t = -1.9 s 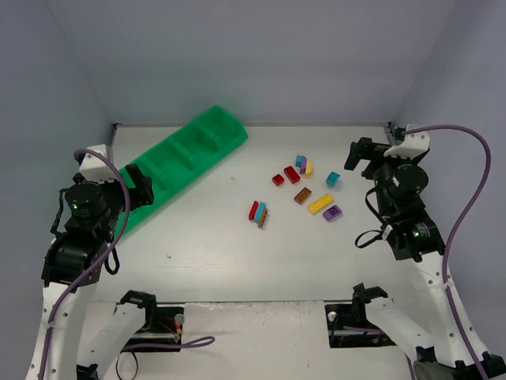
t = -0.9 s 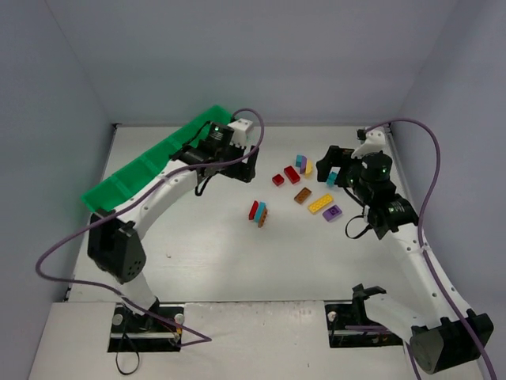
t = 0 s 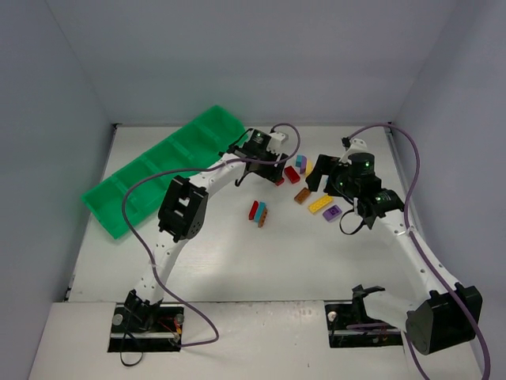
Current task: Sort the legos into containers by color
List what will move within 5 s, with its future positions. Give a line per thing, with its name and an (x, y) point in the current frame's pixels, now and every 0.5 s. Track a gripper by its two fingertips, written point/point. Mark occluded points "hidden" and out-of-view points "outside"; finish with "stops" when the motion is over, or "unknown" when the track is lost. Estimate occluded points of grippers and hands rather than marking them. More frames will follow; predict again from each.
small red brick: (277, 180) hidden hidden hidden hidden (113, 214) (113, 214) hidden hidden hidden (113, 214)
long red brick: (292, 174) (292, 174) (292, 174) (292, 174) (292, 174) (292, 174) (292, 174) (290, 174) (270, 178) (252, 164) (248, 169)
robot's left gripper: (271, 172)/(284, 179) (279, 177)/(287, 182) (246, 169)/(251, 170) (124, 181)/(130, 178) (109, 205)/(116, 200) (109, 196)/(122, 186) (135, 182)/(153, 173) (137, 191)/(156, 183) (167, 181)/(184, 173) (210, 163)/(225, 158) (237, 160)/(251, 157)
robot's right gripper: (308, 180)/(330, 183) (308, 183)/(330, 186) (308, 183)/(330, 186) (306, 184)/(328, 187) (305, 184)/(327, 188) (297, 171)/(313, 173) (289, 175)/(304, 171) (286, 181)/(294, 178) (266, 185)/(271, 182) (251, 174)/(256, 169) (248, 179)/(252, 174)

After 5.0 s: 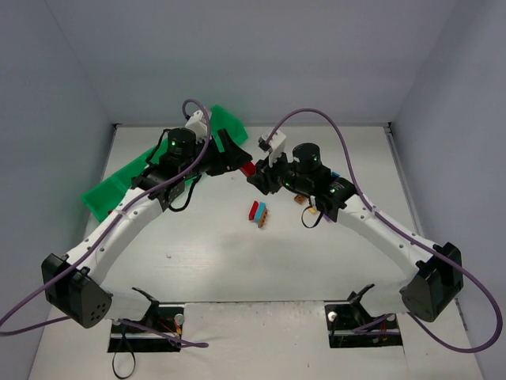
long red brick: (248, 169) (248, 169) (200, 172) (140, 196) (121, 208) hidden hidden hidden hidden hidden (125, 206)
brown brick: (302, 196) (302, 196) (302, 196) (302, 196) (302, 196) (302, 196) (302, 196) (302, 196) hidden (248, 172) (240, 180)
robot's left gripper: (236, 160)/(251, 157) (249, 164)/(253, 163) (207, 164)/(210, 163) (115, 182)/(118, 180) (97, 205)/(107, 196) (106, 196)/(123, 183) (146, 185)/(166, 177) (149, 192)/(169, 185) (153, 191)/(174, 184) (182, 182)/(200, 177) (217, 179)/(233, 176)
robot's right gripper: (248, 179)/(252, 173) (248, 179)/(252, 174) (245, 182)/(262, 168) (279, 179)/(300, 175) (300, 183)/(321, 185) (302, 194)/(317, 198) (297, 190)/(307, 195) (294, 195)/(304, 200) (292, 198)/(298, 199) (255, 187)/(261, 185) (238, 190)/(242, 186)

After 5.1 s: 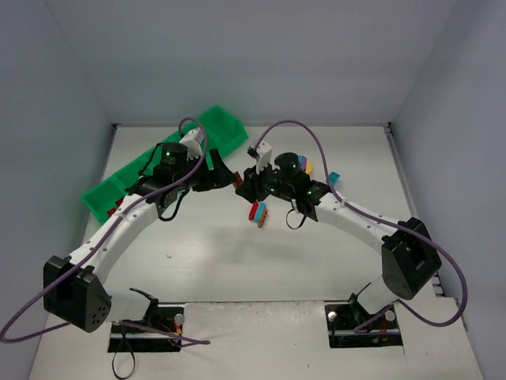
brown brick: (238, 181) (238, 182) (210, 180) (164, 187) (143, 190) (143, 190) hidden hidden (143, 190) (143, 190) hidden
long yellow brick: hidden hidden hidden (320, 203) (320, 203) (320, 204) (319, 204) (292, 188) (266, 183) (259, 184) (240, 176)
robot's left gripper: (220, 180)/(235, 177) (236, 179)/(237, 179) (207, 174)/(208, 174) (136, 171)/(138, 170) (126, 171)/(139, 164) (158, 172)/(172, 166) (175, 186)/(190, 182) (203, 185)/(218, 182) (238, 178)/(252, 176) (255, 178)/(262, 177) (242, 165)/(243, 165)
robot's right gripper: (237, 191)/(241, 187) (235, 193)/(240, 189) (242, 190)/(262, 182) (300, 195)/(321, 201) (309, 208)/(325, 218) (309, 197)/(322, 209) (313, 205)/(318, 209) (286, 199)/(292, 200) (265, 195)/(270, 192) (258, 195)/(262, 192) (256, 194)/(273, 185)

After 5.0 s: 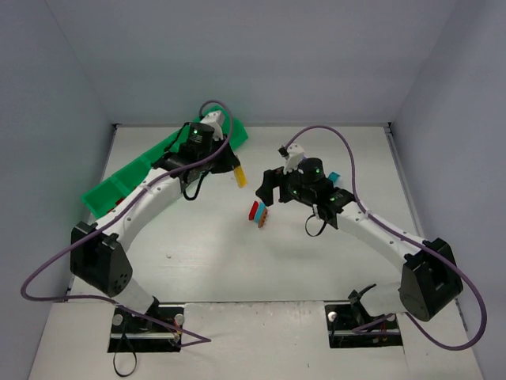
long yellow brick: (239, 175) (175, 154) (167, 163) (168, 166) hidden (168, 166) stops
purple brick: hidden (332, 213) (332, 213) (332, 213) (332, 212) (296, 173) (280, 174) (278, 176) (270, 175) (217, 142) (203, 149)
robot's left gripper: (237, 163)/(238, 162) (171, 143)/(172, 143) (161, 150)/(173, 147) (161, 140)/(178, 135) (200, 171)/(217, 169) (232, 173)/(247, 172) (259, 168)/(273, 167) (272, 173)/(283, 172) (274, 170)/(277, 170) (212, 128)/(215, 128) (197, 141)/(203, 140)
robot's right gripper: (258, 192)/(277, 184) (313, 188)/(335, 197) (330, 201)/(350, 215) (324, 215)/(341, 226) (327, 212)/(332, 215) (290, 182)/(296, 180) (276, 183)/(281, 180) (273, 185)/(278, 182) (266, 187)/(286, 176) (285, 182)/(311, 179) (308, 178)/(333, 184)

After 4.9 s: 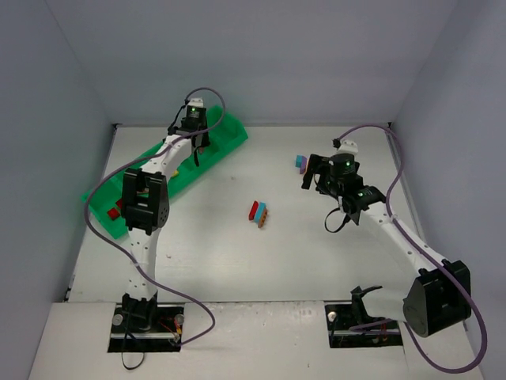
teal brick: hidden hidden hidden (333, 179) (318, 178) (284, 164) (272, 173) (269, 181) (265, 183) (264, 184) (258, 174)
robot's left gripper: (199, 140)/(203, 140) (191, 137)/(207, 136) (202, 150)/(219, 148) (212, 177)/(229, 176) (222, 170)/(239, 168) (250, 164)/(263, 160) (250, 169)/(260, 177) (255, 170)/(257, 181) (260, 174)/(261, 185) (262, 179)/(263, 186) (261, 180)/(262, 185)
robot's right gripper: (305, 178)/(330, 183) (314, 180)/(337, 190) (319, 176)/(339, 185) (328, 177)/(336, 180) (314, 178)/(321, 178) (282, 170)/(287, 167) (271, 177)/(274, 172) (268, 185)/(270, 179) (263, 187)/(265, 181) (263, 188)/(264, 182) (263, 192)/(269, 173)

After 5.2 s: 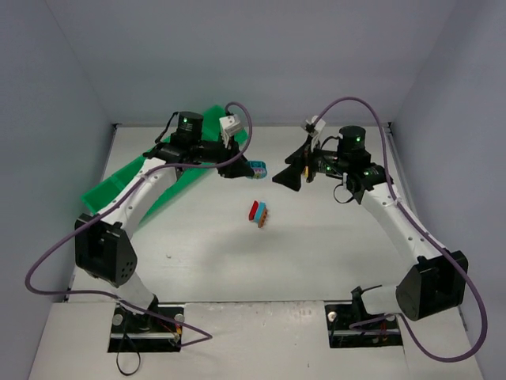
teal brick: (255, 169) hidden hidden (221, 131) stops
robot's left gripper: (252, 167)/(254, 171) (226, 116)/(231, 118) (218, 117)/(224, 118) (213, 116)/(229, 116) (190, 121)/(209, 120) (180, 179)/(198, 179) (180, 183)/(199, 183) (182, 190)/(200, 190) (185, 193)/(203, 194) (194, 196)/(211, 196) (222, 197)/(237, 193)
robot's right gripper: (273, 178)/(284, 162) (288, 177)/(305, 168) (290, 185)/(308, 178) (284, 192)/(302, 185) (265, 205)/(283, 195) (260, 221)/(275, 204) (256, 224)/(268, 205) (255, 223)/(266, 203) (257, 223)/(266, 207) (258, 222)/(263, 212) (252, 218)/(259, 209)

